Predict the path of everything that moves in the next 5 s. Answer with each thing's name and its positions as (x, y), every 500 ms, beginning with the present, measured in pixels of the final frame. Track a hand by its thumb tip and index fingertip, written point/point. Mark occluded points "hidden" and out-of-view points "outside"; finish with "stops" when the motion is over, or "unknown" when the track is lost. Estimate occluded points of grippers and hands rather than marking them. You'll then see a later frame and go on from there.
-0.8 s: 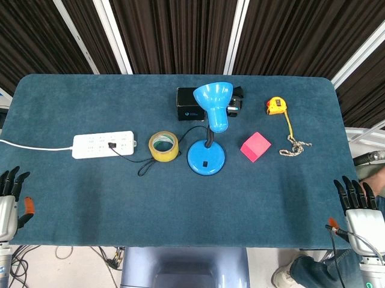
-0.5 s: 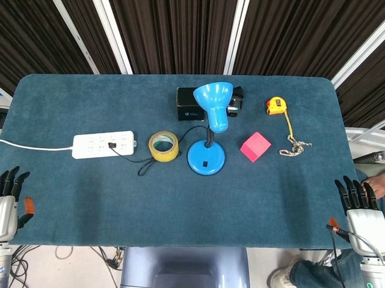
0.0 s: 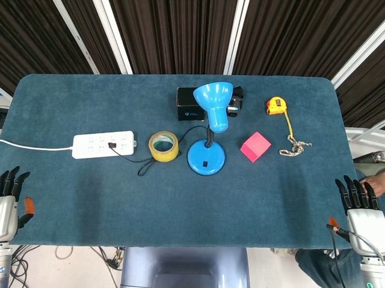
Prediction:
right robot hand: (331, 218)/(336, 179) (322, 221)/(327, 182) (282, 203)/(276, 172) (243, 191)/(234, 166) (223, 187)/(213, 165) (217, 186)/(207, 164) (214, 186)/(205, 163) (214, 186)/(205, 164) (214, 187)/(205, 164) (216, 182)/(208, 159) (236, 180)/(228, 154)

